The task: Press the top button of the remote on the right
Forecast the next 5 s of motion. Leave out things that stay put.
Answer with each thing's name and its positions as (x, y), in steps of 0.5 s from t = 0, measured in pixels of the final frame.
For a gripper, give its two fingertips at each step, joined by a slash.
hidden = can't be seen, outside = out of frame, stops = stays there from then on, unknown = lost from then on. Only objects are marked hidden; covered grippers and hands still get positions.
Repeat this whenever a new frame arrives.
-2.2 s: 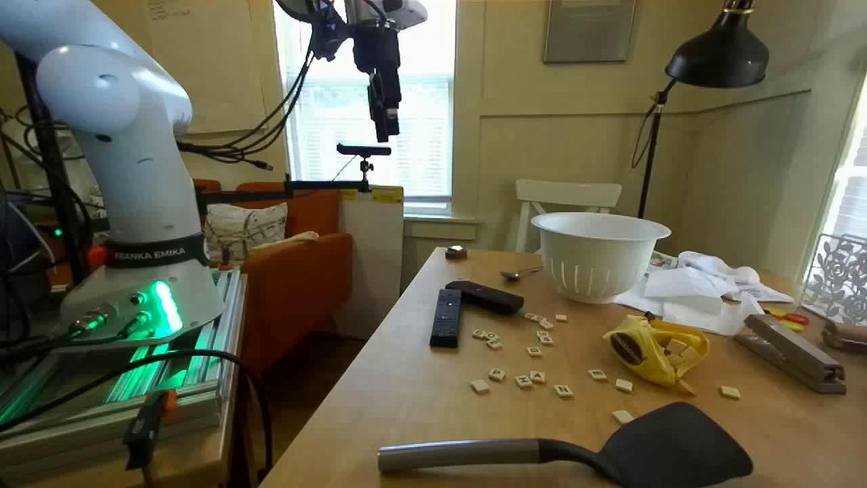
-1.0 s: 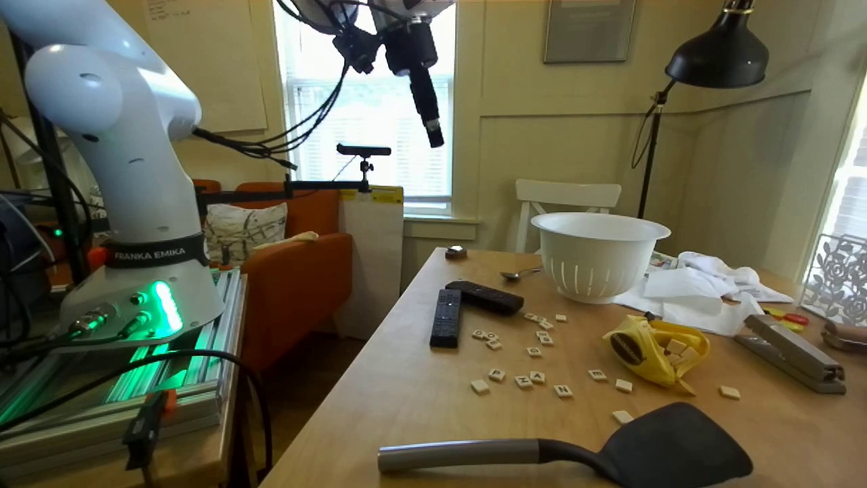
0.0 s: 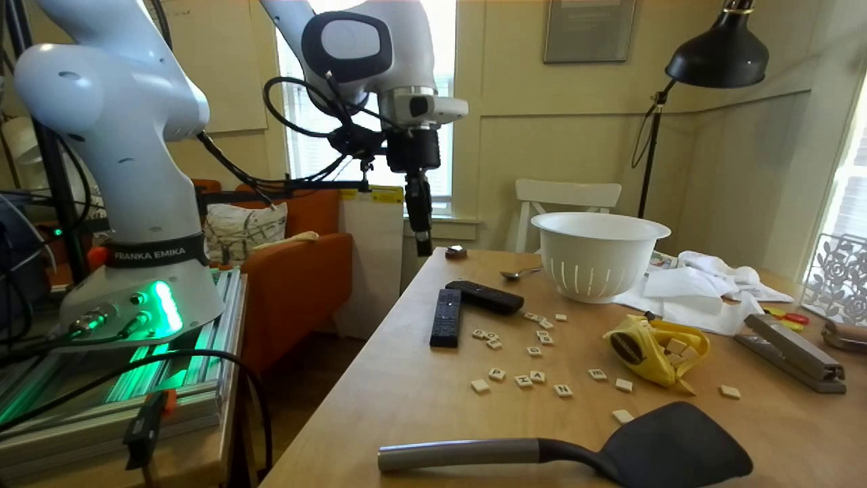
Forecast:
gripper: (427, 255)/(427, 255) (424, 286)/(424, 286) (415, 303)/(415, 302) (423, 320)/(424, 320) (427, 334)/(427, 334) (428, 337)/(428, 337) (432, 336)/(432, 336) (441, 325)/(441, 325) (438, 325)/(439, 325) (437, 328)/(437, 328) (438, 334)/(438, 334)

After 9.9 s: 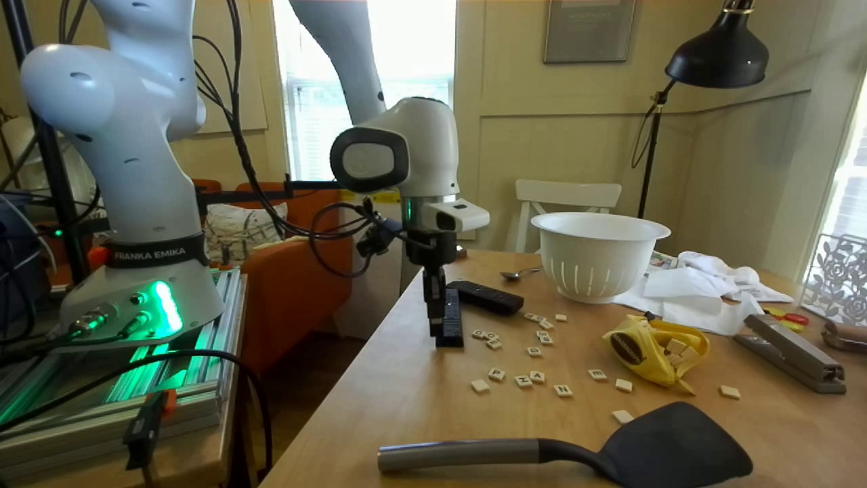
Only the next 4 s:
gripper: (438, 334)/(438, 334) (438, 335)/(438, 334) (438, 335)/(438, 335) (443, 324)/(443, 324) (442, 314)/(442, 313) (418, 313)/(419, 304) (405, 286)/(409, 267) (393, 258)/(396, 240) (392, 258)/(396, 240)

